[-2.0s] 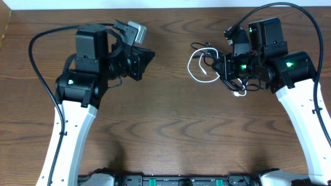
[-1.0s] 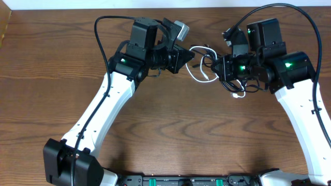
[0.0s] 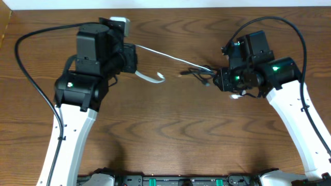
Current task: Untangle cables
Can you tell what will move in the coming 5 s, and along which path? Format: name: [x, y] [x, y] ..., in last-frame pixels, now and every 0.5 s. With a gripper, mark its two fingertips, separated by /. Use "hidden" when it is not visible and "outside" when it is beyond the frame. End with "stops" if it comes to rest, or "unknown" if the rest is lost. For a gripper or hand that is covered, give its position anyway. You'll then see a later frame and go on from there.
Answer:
white cable: [178, 66] [171, 60] [146, 68] [144, 67] [157, 55] [159, 49] [164, 47] [174, 46] [188, 69] [193, 76] [193, 69]
black cable: [222, 79] [199, 76] [159, 74] [149, 72] [159, 70] [159, 70] [168, 66] [184, 67] [195, 84] [197, 83] [196, 76]
robot's left gripper: [131, 45]/[132, 45] [132, 28]/[133, 28] [127, 32]/[128, 32] [140, 11]/[141, 11] [146, 0]/[146, 0] outside outside [131, 15]/[131, 14] [129, 42]/[142, 39] [146, 49]/[159, 50] [169, 57]/[177, 56]
robot's right gripper: [216, 81]/[224, 80] [214, 89]/[222, 88] [219, 79]/[219, 79] [212, 74]/[213, 74] [189, 75]/[192, 74] [173, 79]/[183, 74] [171, 78]/[172, 77] [192, 75]/[193, 75] [200, 102]/[200, 102] [198, 89]/[198, 89] [197, 86]/[198, 86]

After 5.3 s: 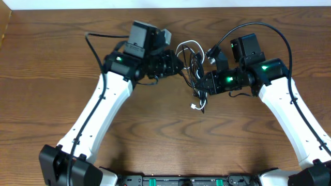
white cable: [193, 69] [194, 69] [196, 69] [200, 69] [201, 69] [201, 69] [201, 70] [201, 71] [201, 71] [193, 82] [179, 100]
black cable: [197, 76] [197, 76] [198, 76] [201, 76] [201, 76] [201, 76] [202, 76] [201, 77] [201, 78] [194, 87] [182, 103]
robot's left gripper: [181, 66]/[185, 65] [193, 70]/[196, 69] [196, 71]/[199, 70] [199, 69]/[202, 68] [199, 68]/[202, 68] [199, 69]/[202, 68] [200, 69]/[203, 68] [202, 70]/[205, 69] [203, 70]/[204, 70] [201, 70]/[202, 70] [191, 68]/[192, 68]
robot's right gripper: [197, 86]/[197, 86] [197, 86]/[197, 86] [198, 86]/[198, 86] [198, 85]/[198, 85] [198, 85]/[198, 85] [198, 86]/[198, 85] [198, 86]/[198, 86] [198, 86]/[199, 86] [198, 86]/[199, 86] [197, 85]/[200, 84] [202, 78]/[214, 78]

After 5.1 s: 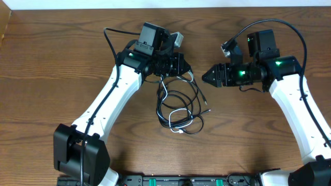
white cable: [176, 103] [177, 101] [177, 101] [177, 101] [175, 101] [174, 102] [173, 102] [172, 103] [175, 90] [176, 81] [163, 85]
black cable: [180, 106] [180, 105] [180, 105] [180, 105] [180, 106] [180, 106] [180, 106] [179, 107] [180, 97] [181, 85] [170, 81]
robot's left gripper: [190, 68]/[191, 68] [163, 79]/[164, 79] [163, 104]/[166, 104] [168, 113]/[177, 115] [165, 118]/[173, 119] [166, 118]/[172, 120] [168, 119]/[171, 120] [168, 120]/[169, 120] [176, 100]/[177, 100] [177, 68]/[178, 69] [174, 44]/[175, 44]
robot's right gripper: [203, 78]/[215, 78] [204, 79]/[218, 78] [212, 79]/[228, 79] [213, 81]/[230, 80] [213, 82]/[231, 81] [213, 82]/[231, 81] [213, 82]/[231, 81] [213, 82]/[231, 81] [213, 82]/[231, 81] [212, 83]/[229, 82] [209, 82]/[225, 82]

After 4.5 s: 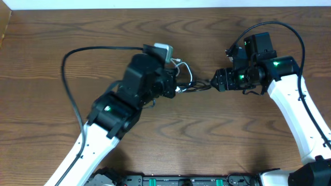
white cable: [176, 81] [163, 85] [163, 82] [159, 80] [154, 80] [156, 78] [164, 74] [176, 79] [185, 90] [192, 89] [193, 83]
black cable: [181, 85] [170, 81] [167, 71] [164, 67] [161, 66] [163, 63] [172, 61] [186, 67] [192, 76] [197, 77] [200, 71]
robot's left gripper: [177, 68]/[178, 69] [174, 44]/[175, 44] [167, 37]/[168, 37] [161, 32]/[162, 32] [159, 33]/[160, 33] [164, 28]/[165, 28] [161, 35]/[162, 34] [134, 46]/[135, 46] [129, 55]/[130, 54] [119, 58]/[120, 58] [106, 62]/[107, 62]
robot's right gripper: [212, 83]/[229, 82] [209, 82]/[225, 82] [193, 73]/[204, 69] [171, 65]/[184, 62] [164, 60]/[178, 61] [162, 61]/[174, 62] [171, 64]/[173, 65] [198, 65]/[198, 65] [204, 73]/[204, 73] [217, 62]/[217, 62] [233, 49]/[234, 49]

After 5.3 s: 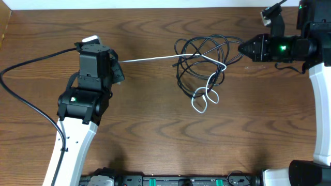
white cable: [193, 76] [199, 75] [210, 88] [213, 90] [212, 90] [213, 89] [214, 89] [215, 92] [216, 95] [207, 87] [205, 85]
black cable: [204, 64] [214, 65] [221, 69] [220, 72] [220, 72] [222, 73] [223, 74] [224, 76] [224, 78] [218, 72] [221, 79]
robot's left gripper: [106, 62]/[107, 62] [104, 65]/[114, 62] [130, 67]/[147, 68] [160, 53]/[173, 54] [199, 62]/[210, 62] [213, 61]/[222, 59] [218, 62]/[224, 60] [224, 64]/[229, 63] [227, 71]/[228, 71] [201, 72]/[201, 72] [170, 49]/[171, 49]
robot's right gripper: [241, 48]/[241, 48] [249, 50]/[249, 50] [233, 56]/[233, 56] [228, 57]/[228, 57] [228, 56]/[228, 56] [228, 56]/[228, 56] [229, 57]/[229, 57] [229, 58]/[229, 58] [229, 58]/[229, 58] [234, 60]/[234, 60] [239, 64]/[239, 64]

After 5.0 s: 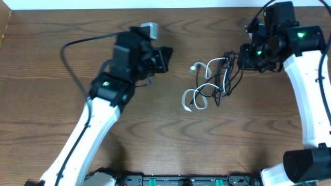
white cable: [205, 85] [207, 85] [207, 86] [208, 86] [208, 87] [199, 86] [178, 80] [213, 85] [218, 87] stops
black cable: [221, 79] [218, 80] [219, 80] [219, 80] [219, 80] [212, 77] [195, 71] [225, 81] [229, 86] stops
robot's left gripper: [170, 49]/[171, 49] [182, 59]/[185, 60] [218, 76]/[226, 79] [221, 77]/[229, 80] [223, 82]/[228, 84] [219, 81]/[220, 81] [188, 63]/[189, 63] [134, 55]/[135, 55] [139, 56]/[140, 56] stops
robot's right gripper: [239, 64]/[239, 64] [235, 68]/[235, 68] [234, 68]/[234, 68] [234, 68]/[234, 68] [235, 69]/[235, 69] [234, 69]/[234, 69] [233, 72]/[233, 72] [259, 73]/[259, 73] [251, 71]/[270, 76] [236, 79]/[247, 81] [234, 96]/[238, 97]

